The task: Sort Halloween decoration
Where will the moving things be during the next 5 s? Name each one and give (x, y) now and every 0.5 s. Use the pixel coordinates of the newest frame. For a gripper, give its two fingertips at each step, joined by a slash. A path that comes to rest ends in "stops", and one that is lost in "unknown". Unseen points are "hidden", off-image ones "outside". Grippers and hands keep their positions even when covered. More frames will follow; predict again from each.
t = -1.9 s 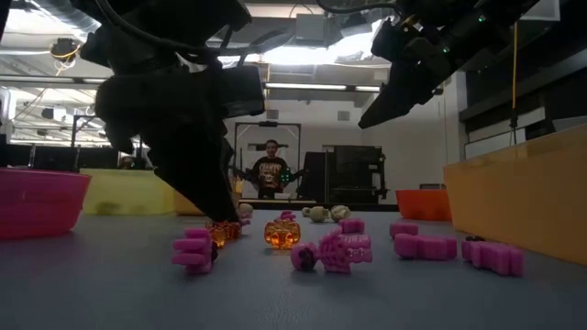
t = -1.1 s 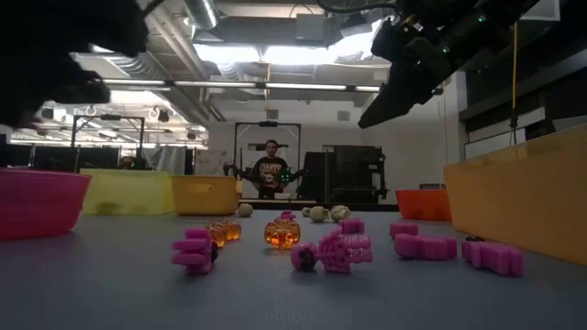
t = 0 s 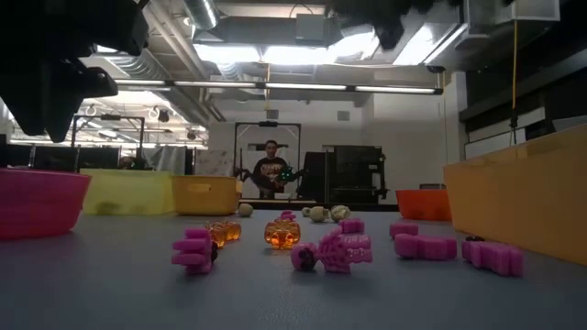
pink toy skeleton: (351, 226) (351, 226) (351, 226) (351, 226) (351, 226) (343, 227) (241, 142) (123, 57) (48, 61) hidden hidden
robot's left gripper: (54, 144)/(31, 134) (66, 143)/(44, 135) (81, 142)/(61, 135) (82, 142)/(63, 134) (82, 142)/(63, 134) (59, 139)/(35, 128) (28, 69)/outside (57, 35)/(29, 9) (69, 28)/(44, 3) (69, 28)/(44, 3) (120, 10)/outside
robot's right gripper: outside/(333, 6) outside (342, 107)/(337, 113) (349, 202)/(338, 197) (356, 238)/(345, 231) (353, 236)/(349, 234) (315, 212)/(313, 211) (108, 39)/(113, 45) (47, 85)/(55, 88) (39, 86)/(65, 96) (155, 62)/(162, 77)

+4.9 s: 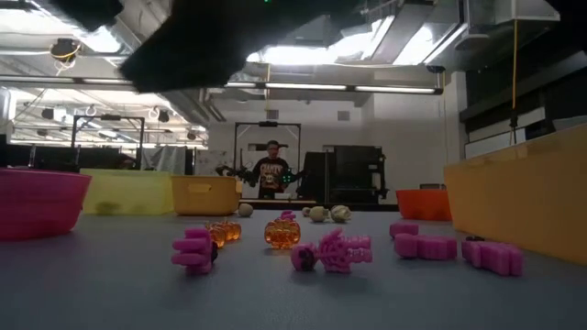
pink toy skeleton: (194, 251) (194, 251) (194, 251) (194, 251) (194, 251) (194, 251) (193, 255) (194, 255) (201, 249) (206, 245) (207, 244)
robot's left gripper: (111, 21)/(92, 0) outside outside (313, 0)/outside (337, 29)/outside (337, 171)/(325, 166) (364, 243)/(359, 256) (362, 281)/(360, 295) (358, 287)/(357, 292) (351, 185)/(351, 186) (220, 59)/(215, 55)
robot's right gripper: (121, 74)/(134, 88) (268, 37)/(263, 49) (356, 49)/(343, 60) (367, 37)/(353, 48) (357, 34)/(347, 46) (328, 15)/(325, 32) outside/(301, 13) outside/(301, 13) stops

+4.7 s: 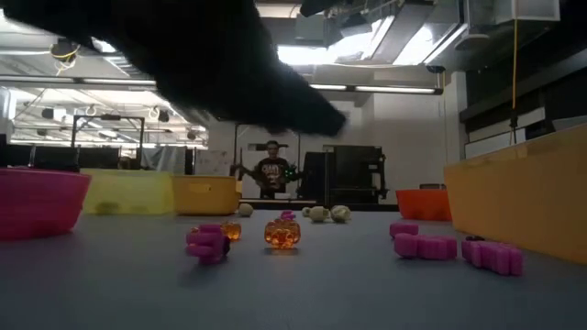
small beige skull: (319, 214) (319, 214) (319, 214) (319, 214) (319, 214) (319, 214) (319, 214) (319, 214) (304, 214) stops
robot's left gripper: (334, 125)/(334, 124) (118, 39)/(111, 34) outside outside (8, 108)/outside stops
robot's right gripper: outside/(303, 14) (314, 2)/(309, 20) (322, 9)/(314, 24) (316, 24)/(311, 35) (330, 88)/(329, 92) (329, 168)/(342, 171) (331, 184)/(348, 188) (323, 200)/(340, 201) (327, 225)/(344, 222) (328, 225)/(341, 223) (328, 224)/(337, 223)

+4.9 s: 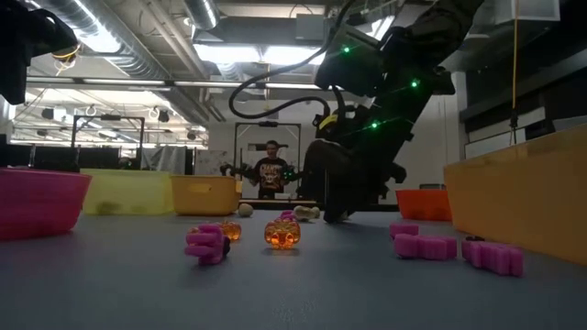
small beige skull: (339, 214) (317, 202) hidden hidden hidden hidden (127, 204) stops
robot's left gripper: (9, 105)/outside outside outside (9, 102)/outside (21, 101)/outside (30, 100)/outside (51, 98)/(25, 88) (51, 98)/(25, 88) (51, 98)/(25, 88) (48, 96)/(22, 86) (61, 94)/(38, 85)
robot's right gripper: (329, 224)/(337, 223) (306, 208)/(315, 210) (225, 107)/(234, 114) (199, 94)/(206, 101) (159, 103)/(166, 109) (159, 113)/(170, 120) (156, 111)/(173, 124) (147, 71)/(160, 87) (207, 62)/(218, 75) (279, 141)/(283, 145) (291, 198)/(298, 194)

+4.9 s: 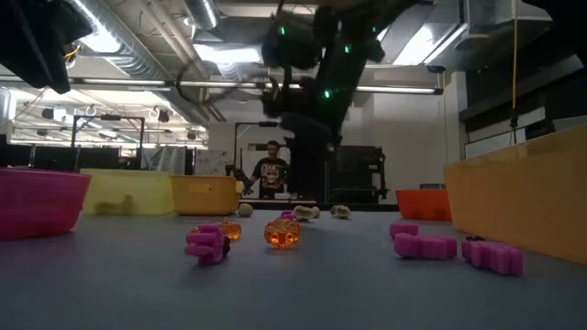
small beige skull: (304, 214) hidden hidden hidden hidden hidden hidden hidden hidden hidden (145, 208)
robot's right gripper: (289, 192)/(297, 189) (305, 217)/(311, 212) (293, 219)/(301, 215) (298, 219)/(301, 217) (281, 213)/(284, 213) (195, 108)/(201, 113) (209, 69)/(214, 74) (187, 43)/(192, 50) (156, 103)/(164, 108) (155, 118)/(165, 124) (149, 118)/(163, 127)

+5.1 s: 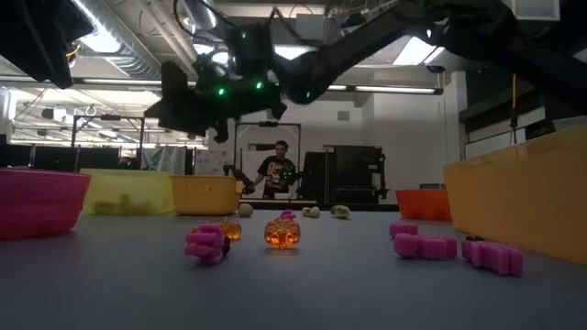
robot's left gripper: (63, 89)/(40, 78) (114, 76)/(98, 66) (200, 75)/(196, 74) (164, 75)/(160, 69) (158, 87)/(153, 80) stops
robot's right gripper: (149, 112)/(162, 122) (216, 83)/(223, 90) (293, 94)/(296, 99) (303, 143)/(307, 145) (292, 176)/(306, 178) (299, 204)/(315, 205) (308, 215)/(324, 214) (307, 222)/(324, 221) (312, 225)/(319, 225) (303, 215)/(309, 215) (228, 138)/(234, 140)

